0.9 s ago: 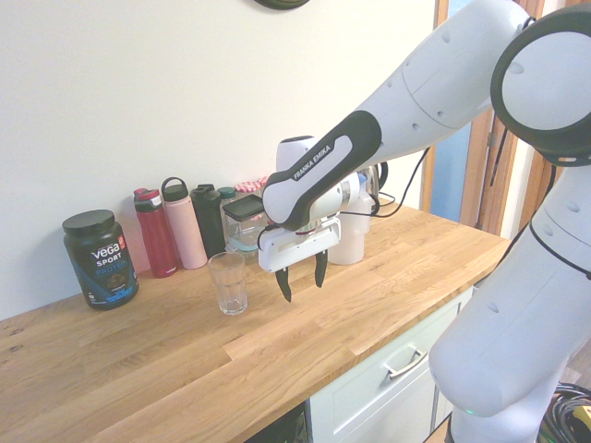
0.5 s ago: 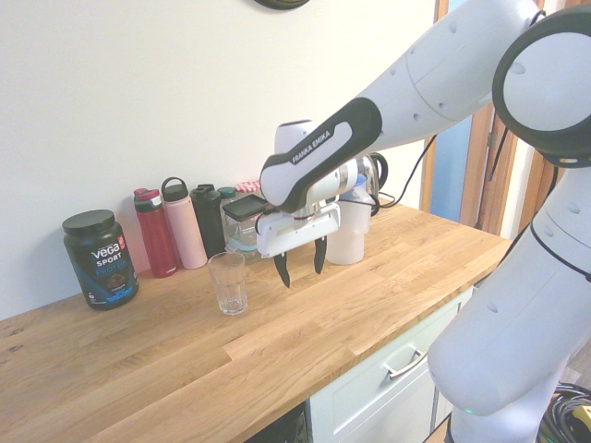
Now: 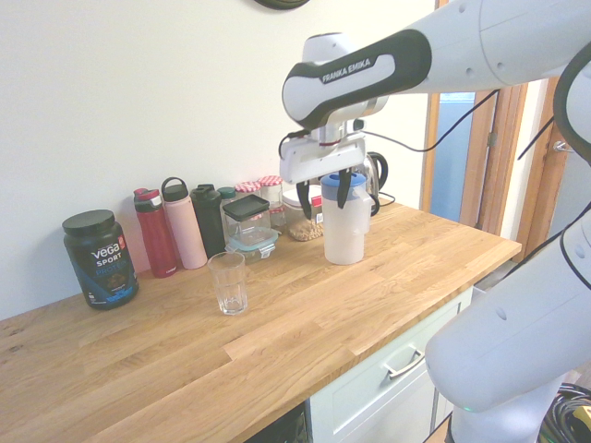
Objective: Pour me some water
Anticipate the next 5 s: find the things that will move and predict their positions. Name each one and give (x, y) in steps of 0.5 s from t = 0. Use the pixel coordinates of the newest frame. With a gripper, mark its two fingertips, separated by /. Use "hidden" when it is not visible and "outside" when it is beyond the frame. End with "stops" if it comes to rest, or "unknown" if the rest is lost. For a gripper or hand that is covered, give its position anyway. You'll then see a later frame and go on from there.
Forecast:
translucent pitcher with blue lid: (344, 219) (344, 219) (344, 219) (344, 219) (344, 219) (344, 219) (342, 218) (320, 201) (291, 201) (293, 221) (295, 237)
robot gripper: (309, 219)/(341, 208) (352, 195)/(382, 187) (355, 205)/(382, 197) (351, 208)/(375, 199) (353, 208)/(371, 201) (358, 207)/(369, 202) (359, 203)/(370, 198) (343, 182)/(351, 176) (316, 176)/(321, 171) (310, 192)/(313, 187) (306, 207)/(307, 200)

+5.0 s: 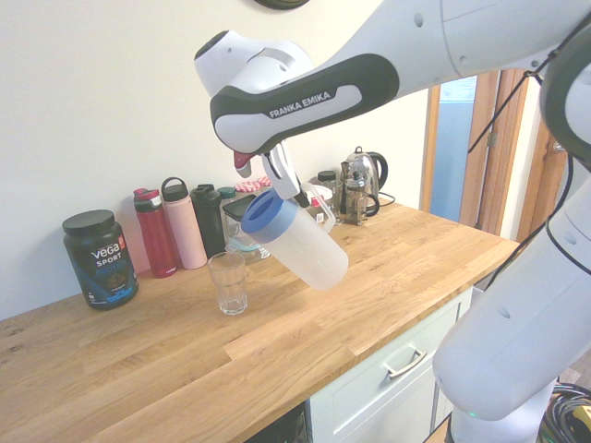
translucent pitcher with blue lid: (295, 237) (290, 243) (286, 243) (282, 245) (285, 241) (309, 225) (330, 212) (337, 205) (338, 216) (339, 222) (338, 224)
robot gripper: (306, 207)/(307, 200) (293, 212)/(295, 206) (288, 212)/(290, 206) (285, 214)/(286, 208) (288, 211)/(289, 204) (321, 197)/(325, 191) (351, 190)/(357, 184) (359, 190)/(368, 184) (358, 201)/(368, 195) (357, 207)/(368, 202) (357, 210)/(368, 205)

